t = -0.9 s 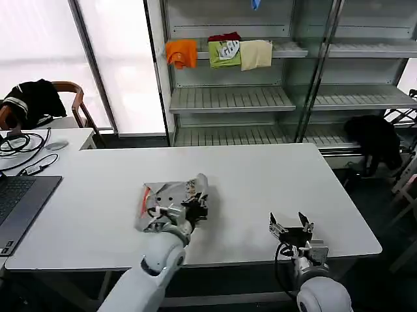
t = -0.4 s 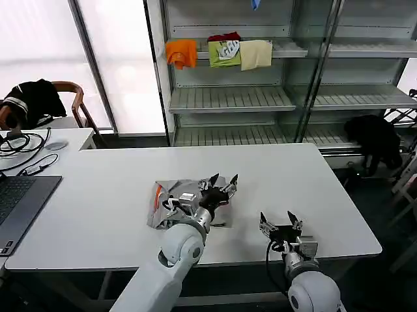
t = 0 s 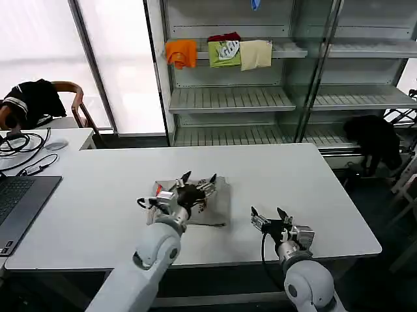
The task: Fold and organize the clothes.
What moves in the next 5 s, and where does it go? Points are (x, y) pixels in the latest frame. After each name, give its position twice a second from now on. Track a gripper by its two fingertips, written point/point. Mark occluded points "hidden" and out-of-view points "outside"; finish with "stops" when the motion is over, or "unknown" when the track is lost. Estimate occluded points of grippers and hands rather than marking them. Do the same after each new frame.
grey folded polo shirt: (190, 202) (190, 202) (190, 202) (189, 202) (199, 202) (208, 201) (214, 201) stops
robot's left gripper: (194, 171)/(216, 173) (131, 188)/(156, 193) (114, 207)/(139, 211) (118, 213)/(144, 217) (123, 215)/(148, 218) (126, 216)/(151, 218) (124, 218)/(150, 220) (124, 220)/(150, 221) (125, 221)/(151, 222) (125, 218)/(151, 218) (123, 204)/(148, 202)
robot's right gripper: (252, 203)/(274, 204) (233, 189)/(253, 192) (221, 187)/(238, 189) (220, 194)/(224, 194) (226, 194)/(226, 194) (237, 189)/(257, 186) (212, 184)/(233, 175) (190, 202)/(207, 188) (192, 211)/(209, 197) (200, 197)/(219, 186) (256, 172)/(280, 167)

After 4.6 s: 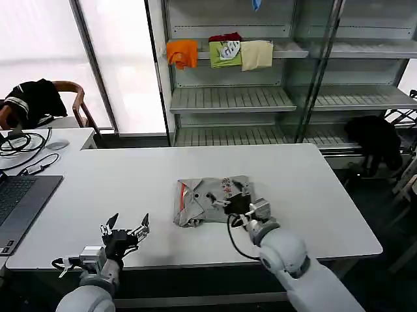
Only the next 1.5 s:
robot's left gripper: (122, 214)/(148, 214) (122, 202)/(148, 200) (120, 198)/(146, 197) (122, 198)/(148, 196)
robot's right gripper: (207, 189)/(228, 179) (267, 172)/(291, 168) (295, 174)/(321, 173) (302, 178)/(329, 178)

